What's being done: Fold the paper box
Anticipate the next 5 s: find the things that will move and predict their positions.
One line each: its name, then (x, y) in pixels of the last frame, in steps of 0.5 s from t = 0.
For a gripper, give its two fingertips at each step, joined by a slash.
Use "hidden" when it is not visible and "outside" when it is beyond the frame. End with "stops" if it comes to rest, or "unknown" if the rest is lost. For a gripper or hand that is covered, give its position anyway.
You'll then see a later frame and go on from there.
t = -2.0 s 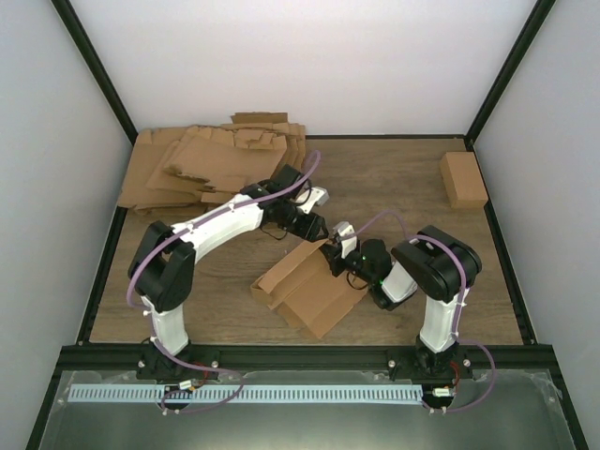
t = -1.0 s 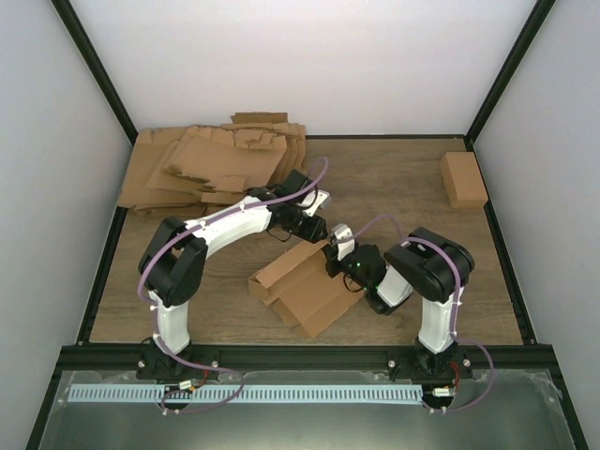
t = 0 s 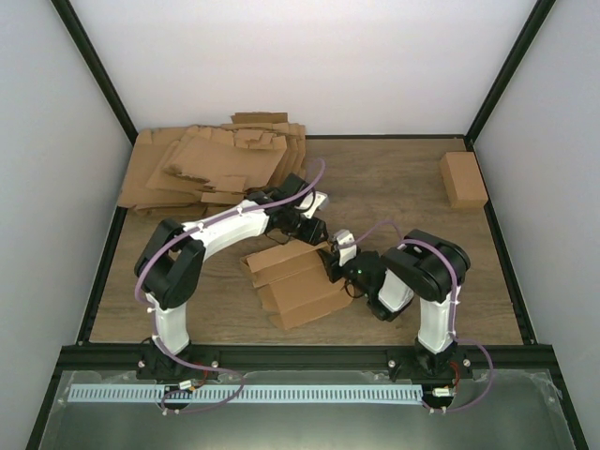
brown cardboard box being folded: (296, 283) (296, 284) (300, 286) (299, 286) (302, 285) (303, 270) (321, 240) (326, 240) (323, 242) (314, 240) (300, 240)
robot's left gripper: (313, 232)/(326, 237) (312, 233)/(325, 238) (312, 233)/(325, 238) (312, 234)/(325, 238) (314, 234)/(326, 238) (294, 201)/(325, 212) (252, 244)/(281, 244) (268, 268)/(291, 268) (284, 252)/(295, 251) (281, 237)/(282, 237) (272, 231)/(273, 231)
robot's right gripper: (317, 249)/(326, 243) (318, 252)/(328, 246) (321, 247)/(322, 246) (319, 247)/(326, 243) (321, 242)/(322, 242) (332, 232)/(333, 231) (358, 219)/(359, 219) (363, 225)/(364, 226) (360, 227)/(361, 227) (346, 233)/(356, 237) (322, 260)/(344, 262)

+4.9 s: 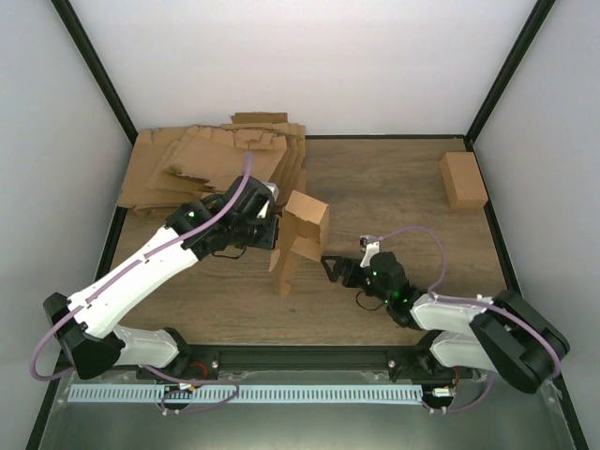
brown cardboard box being folded: (300, 239) (298, 248) (306, 261) (307, 260) (307, 260) (312, 264) (315, 265) (312, 266) (307, 273) stops
robot's left gripper: (274, 230)/(274, 230) (274, 238)/(275, 238) (282, 252)/(283, 252) (280, 249)/(290, 251) (286, 249)/(292, 250) (292, 253)/(293, 253) (294, 253)/(295, 254) (292, 250)/(294, 251) (289, 246)/(294, 248) (275, 238)/(285, 241) (280, 240)/(293, 242)
robot's right gripper: (322, 258)/(344, 261) (329, 259)/(349, 258) (336, 254)/(348, 255) (334, 248)/(353, 245) (324, 251)/(354, 233) (323, 251)/(359, 239) (327, 233)/(365, 224) (319, 249)/(350, 239) (336, 272)/(362, 269) (335, 268)/(359, 268) (330, 262)/(354, 263)

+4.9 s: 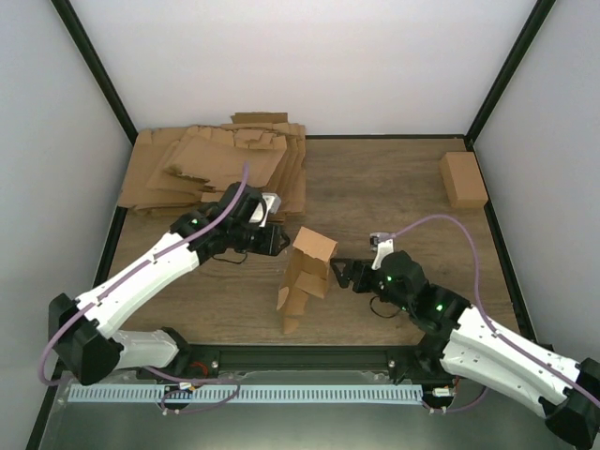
robot's left gripper: (276, 240)/(289, 242) (290, 246)/(300, 248) (291, 247)/(300, 248) (291, 247)/(300, 248) (290, 245)/(299, 247) (277, 235)/(289, 237) (268, 252)/(286, 258) (266, 255)/(292, 265) (274, 269)/(293, 277) (279, 267)/(287, 270) (283, 268)/(284, 268)
robot's right gripper: (332, 261)/(355, 262) (328, 264)/(349, 263) (327, 267)/(348, 264) (326, 255)/(346, 253) (323, 259)/(343, 255) (322, 270)/(348, 260) (327, 269)/(352, 255) (323, 250)/(351, 231) (307, 247)/(333, 224) (310, 252)/(337, 228) (314, 246)/(343, 223)

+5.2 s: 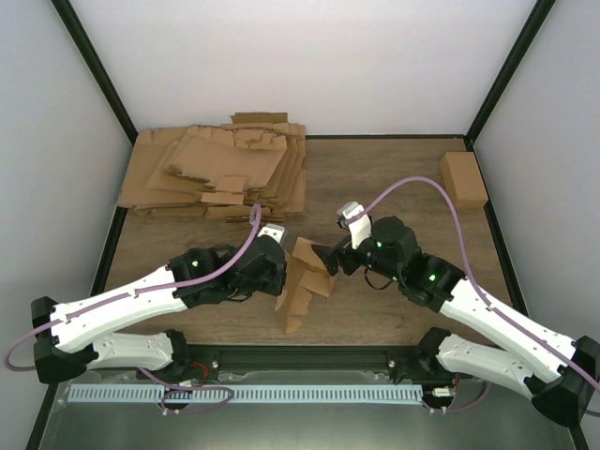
robot's left gripper: (283, 267)/(284, 268) (283, 266)/(284, 266) (285, 261)/(285, 261) (283, 264)/(283, 265) (283, 268)/(283, 269) (288, 267)/(288, 267) (290, 265)/(290, 266) (291, 266)/(292, 266) (294, 263)/(295, 263) (286, 256)/(286, 257) (282, 256)/(283, 256)
robot's right gripper: (313, 246)/(342, 223) (312, 245)/(341, 223) (312, 249)/(340, 226) (311, 248)/(338, 223) (307, 256)/(326, 232) (315, 261)/(329, 245) (315, 264)/(325, 251) (311, 272)/(329, 252) (315, 269)/(334, 247) (309, 270)/(332, 244) (305, 267)/(324, 241)

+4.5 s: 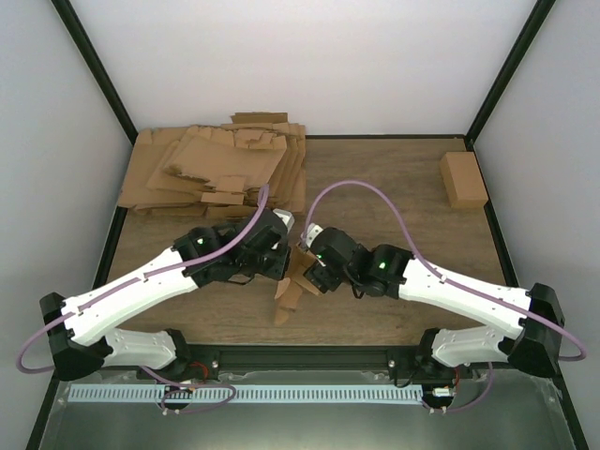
brown cardboard box being folded: (299, 280) (295, 283) (291, 285) (288, 286) (287, 281) (286, 278) (287, 279) (286, 279) (284, 279) (285, 277) (287, 274)
robot's left gripper: (286, 256)/(286, 256) (282, 256)/(283, 256) (283, 257)/(285, 258) (266, 239)/(290, 247) (246, 225)/(273, 232) (243, 247)/(270, 255) (264, 257)/(275, 262) (257, 255)/(261, 256) (261, 255)/(265, 256) (271, 253)/(272, 254) (273, 251)/(274, 252)
robot's right gripper: (309, 270)/(331, 244) (305, 266)/(324, 241) (311, 256)/(325, 238) (319, 249)/(323, 244) (318, 260)/(321, 259) (311, 278)/(321, 274) (312, 278)/(322, 274) (314, 281)/(323, 277) (312, 281)/(321, 275) (310, 282)/(325, 273) (305, 281)/(326, 268)

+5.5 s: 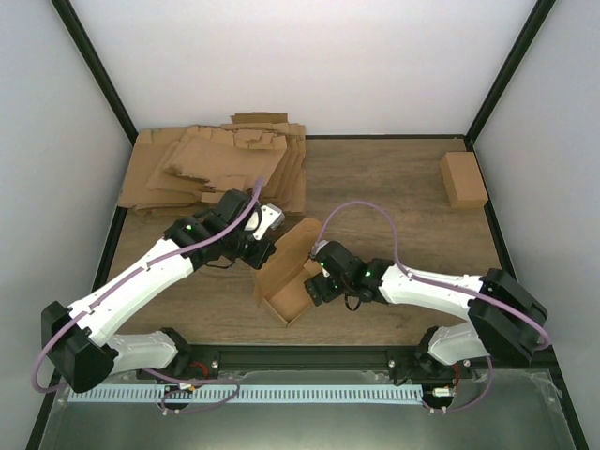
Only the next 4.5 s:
brown cardboard box being folded: (290, 272) (290, 272) (290, 273) (291, 272) (291, 269) (295, 263) (302, 255) (308, 249) (312, 251) (315, 251)
robot's left gripper: (273, 249)/(274, 250) (274, 250)/(274, 251) (274, 251)/(275, 251) (272, 249)/(273, 250) (273, 248)/(274, 249) (264, 238)/(281, 248) (224, 230)/(260, 236) (231, 250)/(266, 254) (239, 250)/(270, 253) (252, 247)/(275, 250)
robot's right gripper: (306, 289)/(333, 273) (312, 282)/(332, 270) (314, 280)/(327, 271) (317, 279)/(326, 272) (324, 272)/(325, 272) (330, 268)/(331, 267) (338, 268)/(342, 268) (330, 259)/(349, 257) (329, 257)/(349, 254) (342, 238)/(363, 237)

